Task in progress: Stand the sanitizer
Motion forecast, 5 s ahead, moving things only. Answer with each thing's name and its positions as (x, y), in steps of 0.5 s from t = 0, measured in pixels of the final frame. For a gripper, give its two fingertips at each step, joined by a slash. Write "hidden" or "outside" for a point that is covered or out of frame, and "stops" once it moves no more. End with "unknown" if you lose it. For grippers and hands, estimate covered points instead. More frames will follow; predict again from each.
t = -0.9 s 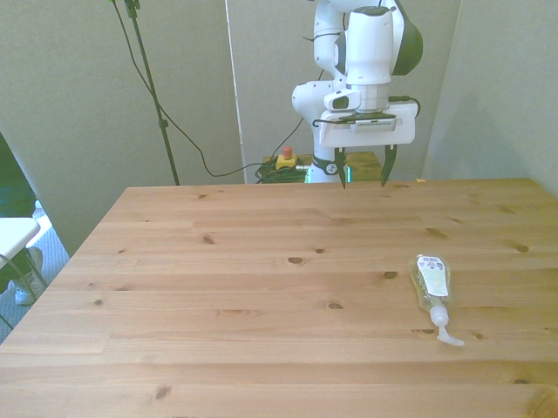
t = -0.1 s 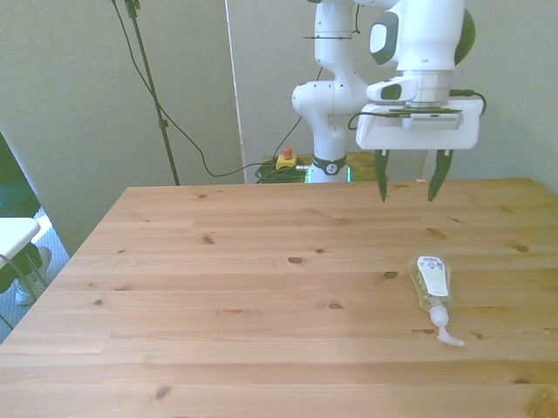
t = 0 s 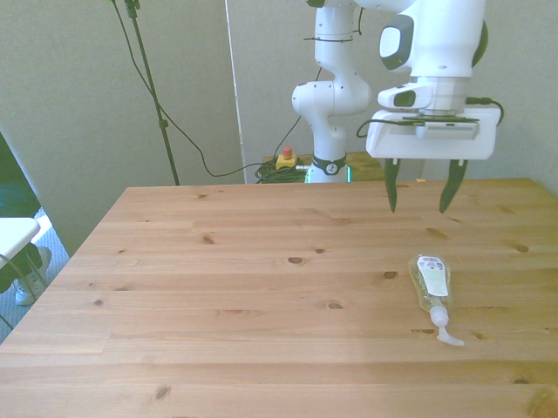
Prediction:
clear sanitizer pump bottle: (433, 291) (433, 291) (433, 291) (433, 291) (433, 291) (433, 291) (432, 293) (434, 297) (450, 295) (461, 305) (466, 305)
robot gripper with dark fingers: (393, 212)/(441, 213) (434, 280)/(489, 283) (441, 323)/(498, 328) (428, 330)/(484, 337) (425, 335)/(473, 341) (425, 338)/(458, 341) (428, 343)/(444, 343) (436, 342)/(446, 342) (453, 304)/(466, 307) (465, 291)/(478, 296) (472, 280)/(485, 285)

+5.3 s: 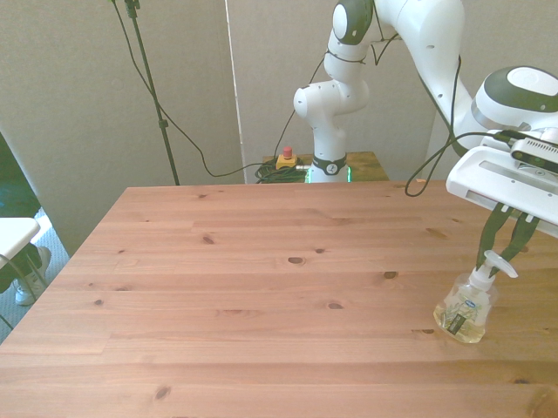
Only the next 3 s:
robot gripper with dark fingers: (477, 272)/(488, 277) (475, 273)/(487, 279) (473, 269)/(487, 276) (463, 261)/(494, 276) (455, 254)/(499, 271) (452, 249)/(498, 261) (448, 244)/(497, 250)

